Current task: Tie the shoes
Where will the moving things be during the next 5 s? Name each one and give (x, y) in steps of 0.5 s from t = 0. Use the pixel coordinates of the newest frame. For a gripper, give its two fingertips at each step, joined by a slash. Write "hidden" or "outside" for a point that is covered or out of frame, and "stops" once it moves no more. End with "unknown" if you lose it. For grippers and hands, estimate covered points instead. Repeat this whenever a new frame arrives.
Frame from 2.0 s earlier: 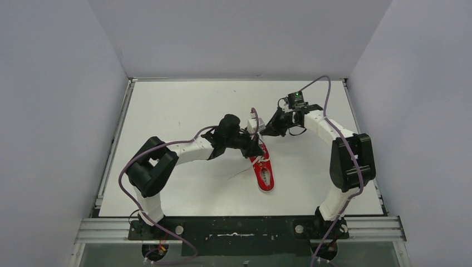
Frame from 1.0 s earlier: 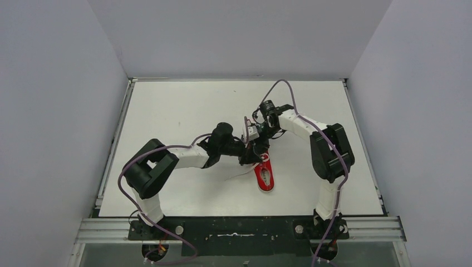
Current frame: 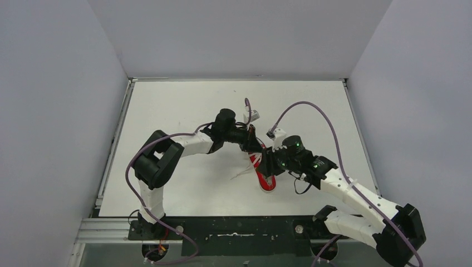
robot's right gripper: (257, 169)/(264, 165) (242, 161)/(249, 154) (246, 160)/(251, 154) (246, 157)/(247, 156) (249, 160)/(250, 160) (280, 172)/(282, 172) (273, 167)/(280, 167) (261, 157)/(266, 156) (262, 162)/(266, 161) (267, 162)/(268, 162) (267, 162)/(268, 162)

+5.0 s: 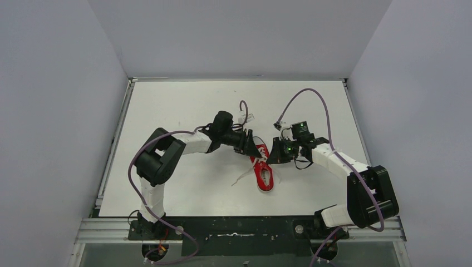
robot's right gripper: (267, 162)/(268, 162) (267, 160)/(270, 160) (264, 158)/(268, 158) (263, 155)/(264, 155) (256, 154)/(258, 154) (272, 147)/(276, 149) (268, 150)/(270, 151) (262, 151)/(263, 152) (263, 151)/(264, 152) (263, 152)/(264, 153) (268, 151)/(269, 152)

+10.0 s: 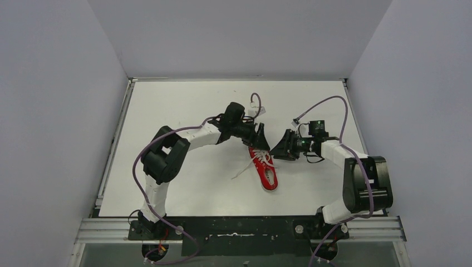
robot's right gripper: (269, 153)/(273, 156) (266, 163)/(271, 164) (269, 164)/(271, 164) (265, 160)/(271, 161) (261, 157)/(267, 157) (263, 157)/(265, 157) (266, 155)/(267, 155) (265, 154)/(266, 154) (265, 153)/(265, 153) (263, 153)/(264, 153) (265, 149)/(269, 151)

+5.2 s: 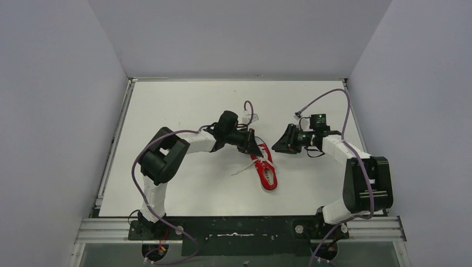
robot's left gripper: (262, 154)/(262, 154) (262, 155)/(262, 155) (262, 155)/(262, 155) (263, 154)/(263, 154) (262, 155)/(263, 155) (258, 150)/(264, 152) (261, 146)/(265, 148) (262, 149)/(262, 149) (257, 156)/(257, 156) (252, 161)/(252, 160) (249, 165)/(249, 165)
robot's right gripper: (272, 148)/(275, 150) (265, 153)/(267, 154) (262, 156)/(264, 157) (260, 154)/(263, 156) (262, 156)/(262, 157) (262, 157)/(263, 157) (262, 157)/(263, 157) (262, 158)/(263, 158) (268, 157)/(269, 158) (272, 155)/(273, 155) (276, 154)/(277, 155)

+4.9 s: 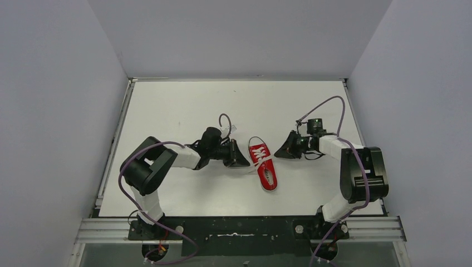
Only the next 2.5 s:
robot's left gripper: (249, 164)/(250, 164) (248, 166)/(248, 166) (246, 167)/(247, 167) (231, 166)/(239, 165) (177, 139)/(193, 142) (110, 129)/(136, 136)
robot's right gripper: (275, 154)/(276, 155) (279, 153)/(280, 154) (281, 153)/(281, 154) (285, 139)/(293, 145) (303, 126)/(328, 128) (341, 122)/(373, 130)

